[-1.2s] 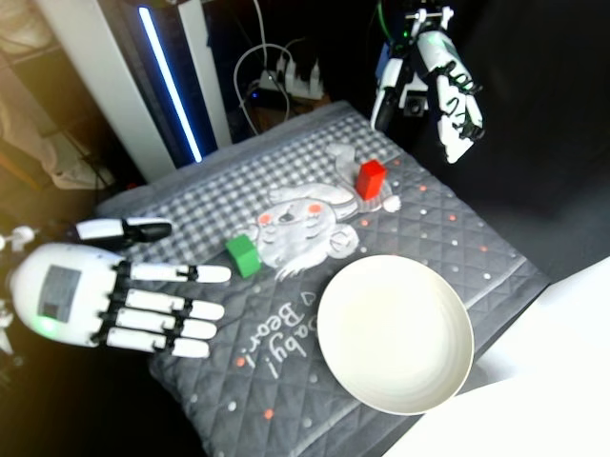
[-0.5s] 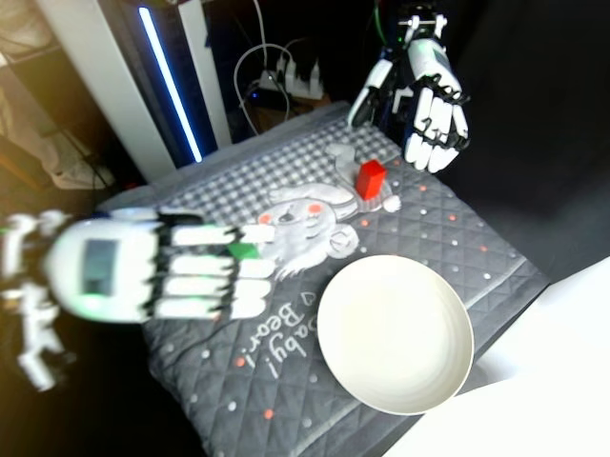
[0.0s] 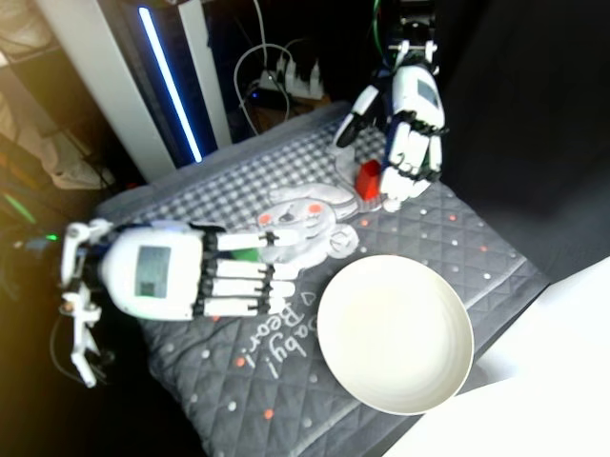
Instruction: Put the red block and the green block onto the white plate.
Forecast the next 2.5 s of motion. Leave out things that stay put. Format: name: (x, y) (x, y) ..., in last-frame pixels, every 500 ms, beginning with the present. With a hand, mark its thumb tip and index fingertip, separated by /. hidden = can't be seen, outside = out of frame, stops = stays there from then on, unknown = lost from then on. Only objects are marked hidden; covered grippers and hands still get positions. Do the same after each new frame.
red block: (370, 180) (368, 179) (364, 173) (373, 178) (406, 219) (403, 261)
green block: (243, 256) (243, 256) (243, 256) (250, 259) (324, 279) hidden
left robot hand: (225, 232)/(299, 237) (230, 237)/(295, 251) (231, 246)/(281, 259) (235, 254)/(280, 268) (307, 274)/(352, 288) (337, 256)/(417, 266)
right robot hand: (339, 146)/(386, 193) (344, 158)/(373, 200) (348, 167)/(361, 195) (359, 177)/(365, 196) (388, 216)/(401, 234) (380, 212)/(428, 255)

